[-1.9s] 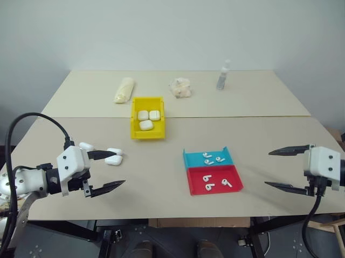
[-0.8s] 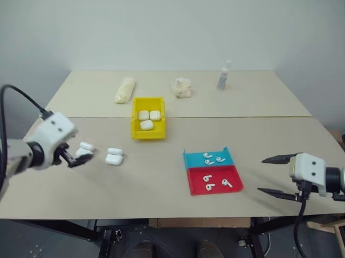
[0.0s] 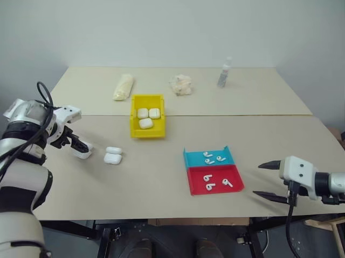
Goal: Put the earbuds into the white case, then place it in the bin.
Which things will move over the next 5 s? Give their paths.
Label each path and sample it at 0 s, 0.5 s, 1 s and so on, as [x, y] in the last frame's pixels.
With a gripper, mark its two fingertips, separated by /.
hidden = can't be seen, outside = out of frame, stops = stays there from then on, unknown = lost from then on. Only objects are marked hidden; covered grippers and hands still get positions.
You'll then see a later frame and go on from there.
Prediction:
white earbud charging case: [84, 151] [84, 151] [84, 151] [86, 149] [80, 136] [127, 131] [156, 137] [163, 145] [166, 149] stops
left gripper: [72, 139]/[88, 150] [77, 144]/[95, 153] [78, 145]/[95, 155] [80, 146]/[97, 155] [74, 133]/[90, 144] [123, 125]/[138, 140] [151, 129]/[168, 146] [158, 137]/[175, 154] [162, 141]/[177, 157] stops
right gripper: [258, 167]/[252, 191] [258, 169]/[252, 193] [258, 170]/[252, 194] [258, 169]/[252, 193] [261, 168]/[254, 192] [248, 158]/[249, 185] [234, 163]/[238, 188] [229, 169]/[229, 185] [225, 174]/[225, 185] [224, 177]/[225, 185] [224, 179]/[225, 185]

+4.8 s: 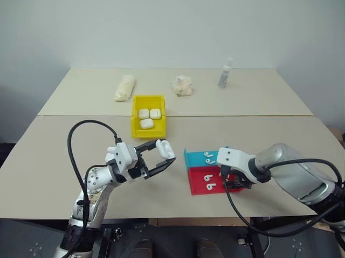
white earbud charging case: [165, 150] [165, 151] [166, 151] [167, 150] [179, 147] [188, 144] [188, 145] [187, 147] [185, 149] [160, 163] [158, 170]
white earbud: [227, 183] [227, 183] [226, 181] [220, 170] [212, 121] [202, 119] [194, 128] [191, 135] [188, 142] [162, 158] [159, 164]
left gripper: [161, 141]/[176, 158] [162, 142]/[177, 159] [162, 143]/[177, 159] [163, 142]/[177, 159] [179, 137]/[191, 159] [192, 133]/[200, 160] [191, 134]/[200, 160] [189, 136]/[198, 162] [187, 138]/[195, 163] [162, 153]/[169, 174] [159, 160]/[167, 180]
right gripper: [224, 178]/[225, 185] [225, 180]/[225, 185] [224, 179]/[224, 182] [218, 169]/[219, 173] [209, 117]/[206, 125] [198, 114]/[196, 125] [192, 122]/[189, 133] [192, 126]/[190, 141] [193, 129]/[191, 149] [210, 132]/[209, 147] [208, 142]/[208, 152]

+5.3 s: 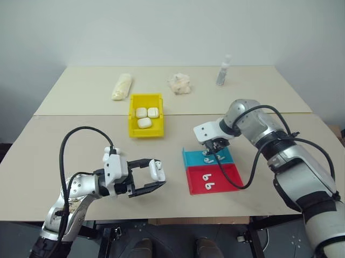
white earbud charging case: [157, 171] [154, 171] [154, 171] [154, 171] [156, 168] [166, 157] [179, 143] [188, 137] [188, 136] [188, 136] [192, 137]
white earbud: [158, 165] [156, 166] [155, 166] [155, 166] [157, 163] [168, 152] [182, 137] [191, 131] stops
white earbud: [208, 155] [204, 153] [203, 153] [203, 153] [204, 147] [208, 115] [210, 108] [202, 131] [194, 138] [194, 139] [197, 142]
left gripper: [158, 161]/[166, 182] [155, 162]/[163, 182] [155, 162]/[163, 182] [155, 162]/[163, 182] [157, 159]/[165, 180] [168, 147]/[176, 170] [181, 132]/[190, 156] [190, 126]/[200, 151] [190, 126]/[199, 150] [190, 126]/[199, 150] [193, 127]/[203, 151]
right gripper: [205, 147]/[206, 155] [203, 148]/[205, 156] [203, 150]/[205, 156] [203, 151]/[204, 156] [204, 144]/[204, 149] [207, 112]/[205, 119] [208, 104]/[204, 114] [201, 126]/[197, 135] [193, 133]/[190, 143] [193, 134]/[190, 144] [189, 132]/[184, 145]

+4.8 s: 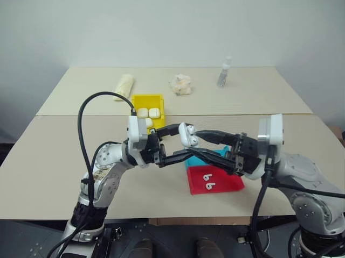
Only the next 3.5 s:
white earbud charging case: [188, 136] [198, 139] [201, 139] [198, 137] [171, 106] [155, 104] [156, 122] [155, 128]
white earbud: [191, 130] hidden [202, 131] hidden hidden hidden hidden hidden
white earbud: [194, 141] [202, 145] hidden hidden hidden hidden hidden hidden
left gripper: [190, 126]/[199, 150] [197, 129]/[209, 152] [199, 129]/[210, 151] [196, 127]/[207, 149] [167, 100]/[181, 112] [148, 99]/[163, 104] [145, 110]/[165, 115] [137, 128]/[150, 146]
right gripper: [193, 133]/[184, 148] [184, 132]/[182, 139] [180, 137]/[180, 140] [187, 135]/[187, 137] [208, 131]/[207, 133] [218, 134]/[218, 136] [222, 141]/[222, 142] [255, 164]/[255, 166]

